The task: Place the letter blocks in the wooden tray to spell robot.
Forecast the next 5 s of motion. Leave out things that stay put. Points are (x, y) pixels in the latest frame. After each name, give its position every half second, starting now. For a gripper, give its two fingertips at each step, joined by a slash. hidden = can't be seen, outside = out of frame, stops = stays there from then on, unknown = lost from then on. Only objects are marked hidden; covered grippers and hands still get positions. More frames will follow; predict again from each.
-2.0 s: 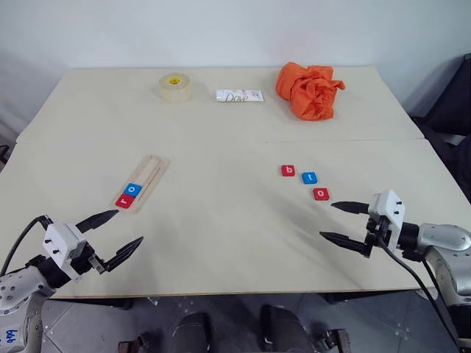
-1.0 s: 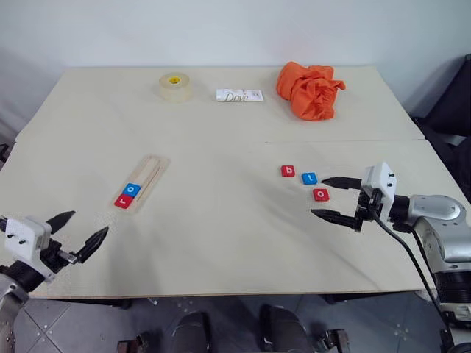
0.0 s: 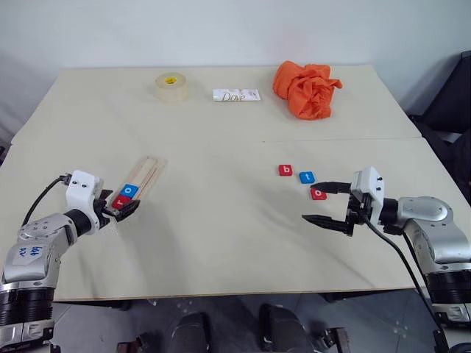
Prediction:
wooden tray: (138, 185) (141, 184) (163, 188) (233, 207) (242, 224) (241, 227) (241, 227) (239, 227) stops
red letter r block: (121, 201) (124, 201) (143, 202) (201, 210) (212, 223) (211, 224) (211, 224) (209, 224) (207, 224) stops
blue letter o block: (129, 190) (132, 190) (153, 193) (216, 207) (227, 222) (226, 224) (226, 224) (224, 224) (222, 224) stops
left gripper: (113, 190)/(141, 200) (120, 193)/(145, 202) (142, 193)/(163, 206) (208, 196)/(214, 225) (221, 210)/(222, 239) (214, 208)/(214, 241) (191, 207)/(194, 243) (188, 204)/(191, 240) (185, 201)/(188, 238) (185, 204)/(190, 242) (186, 204)/(191, 241)
right gripper: (310, 186)/(302, 216) (310, 186)/(302, 215) (313, 188)/(305, 218) (323, 204)/(319, 236) (327, 205)/(320, 237) (333, 197)/(321, 225) (344, 181)/(318, 196) (322, 169)/(295, 181) (300, 157)/(272, 165) (294, 157)/(265, 163) (289, 163)/(263, 168)

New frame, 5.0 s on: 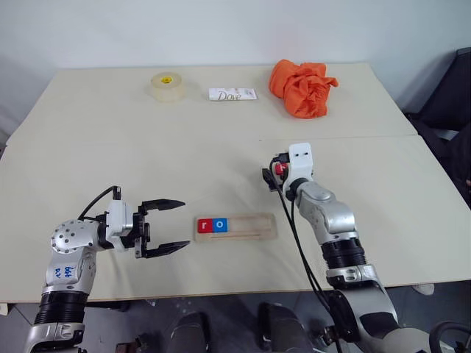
red letter b block: (281, 168) (278, 166) (298, 174) (302, 213) (297, 220) (297, 221) (298, 220) (281, 201) (246, 215) (238, 223) (236, 222)
left gripper: (186, 204)/(191, 241) (185, 201)/(190, 238) (185, 196)/(188, 232) (186, 194)/(188, 231) (186, 194)/(188, 231) (190, 196)/(191, 233) (191, 205)/(192, 243) (189, 205)/(191, 243) (187, 206)/(188, 244) stops
right gripper: (289, 163)/(263, 168) (285, 165)/(270, 168) (305, 173)/(291, 177) (309, 211)/(296, 215) (311, 210)/(285, 215) (299, 201)/(286, 229) (296, 212)/(295, 229) (282, 192)/(279, 210) (247, 205)/(244, 223) (239, 213)/(237, 230) (237, 209)/(234, 235)

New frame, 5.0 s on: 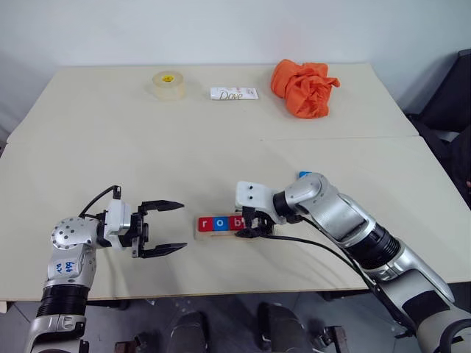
red letter o block: hidden hidden hidden (316, 192) (316, 192) (316, 192) (318, 190) (310, 201) (297, 220) stops
left gripper: (185, 206)/(188, 243) (186, 202)/(189, 239) (188, 198)/(191, 236) (189, 196)/(192, 233) (190, 194)/(193, 232) (191, 193)/(194, 230) (193, 198)/(194, 235) (194, 200)/(195, 237) (197, 198)/(197, 235) (199, 198)/(201, 235) (193, 204)/(197, 241)
right gripper: (237, 209)/(234, 235) (284, 206)/(275, 230) (331, 203)/(315, 226) (357, 199)/(335, 218) (342, 195)/(319, 207) (327, 190)/(302, 196) (326, 190)/(310, 193) (321, 197)/(301, 202) (314, 210)/(286, 218) (305, 202)/(294, 230) (297, 210)/(293, 225)

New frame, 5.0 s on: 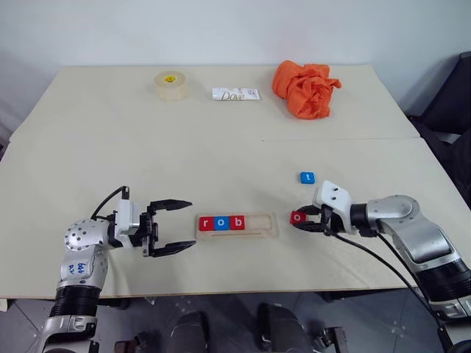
red letter o block: (298, 218) (271, 204) (257, 220) (250, 220) (246, 221) (247, 222) (244, 224) (244, 218) (246, 225) stops
left gripper: (193, 204)/(197, 241) (193, 199)/(197, 237) (186, 204)/(192, 241) (183, 204)/(190, 241) (183, 202)/(191, 240) (183, 199)/(191, 236) (183, 199)/(191, 237) (185, 199)/(192, 235) stops
right gripper: (297, 210)/(293, 225) (271, 196)/(267, 213) (256, 211)/(254, 228) (249, 210)/(247, 227) (244, 212)/(243, 229) (245, 213)/(244, 229) (243, 214)/(241, 232) (242, 209)/(239, 227) (245, 215)/(243, 233) (242, 213)/(239, 235) (247, 202)/(241, 235)

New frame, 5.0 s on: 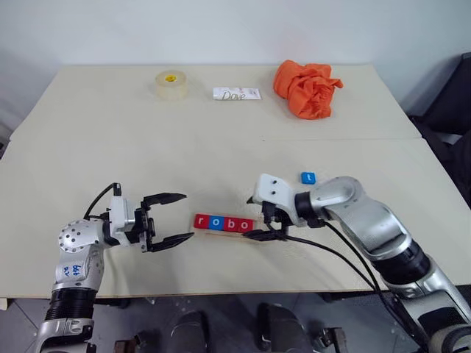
blue letter t block: (308, 178) (308, 178) (308, 177) (308, 177) (305, 179) (318, 185) (313, 218) (305, 221) (304, 220) (304, 220) (296, 211)
left gripper: (187, 196)/(195, 233) (189, 194)/(195, 231) (191, 191)/(195, 228) (188, 198)/(193, 235) (188, 200)/(193, 238) (186, 203)/(188, 240) (174, 204)/(177, 240) (174, 204)/(177, 240) (173, 209)/(177, 247) (172, 214)/(177, 253) (172, 210)/(177, 249)
right gripper: (247, 202)/(241, 235) (292, 193)/(278, 216) (341, 179)/(315, 192) (313, 171)/(287, 179) (311, 176)/(294, 180) (323, 181)/(307, 184) (319, 213)/(302, 217) (324, 204)/(297, 211) (315, 207)/(298, 218) (306, 210)/(300, 225) (296, 203)/(294, 219)

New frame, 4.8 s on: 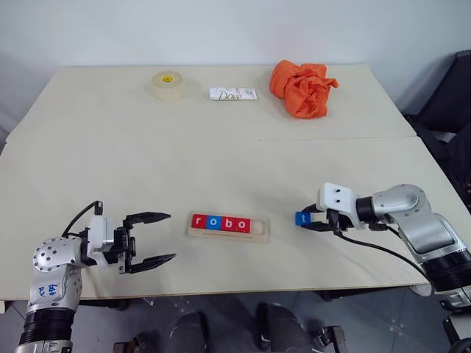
blue letter t block: (303, 218) (286, 200) (266, 220) (262, 223) (258, 227) (258, 227) (258, 227) (259, 227) (257, 232) stops
left gripper: (171, 215)/(176, 254) (173, 202)/(178, 240) (164, 207)/(171, 245) (163, 207)/(171, 244) (163, 207)/(171, 243) (164, 206)/(173, 243) (165, 206)/(174, 243) stops
right gripper: (302, 210)/(301, 227) (287, 192)/(283, 208) (266, 211)/(263, 228) (262, 211)/(259, 236) (258, 210)/(254, 243) (252, 202)/(249, 225) (242, 198)/(240, 209) (233, 202)/(231, 205) (232, 210)/(230, 213) (217, 205)/(214, 208) (209, 204)/(207, 208)

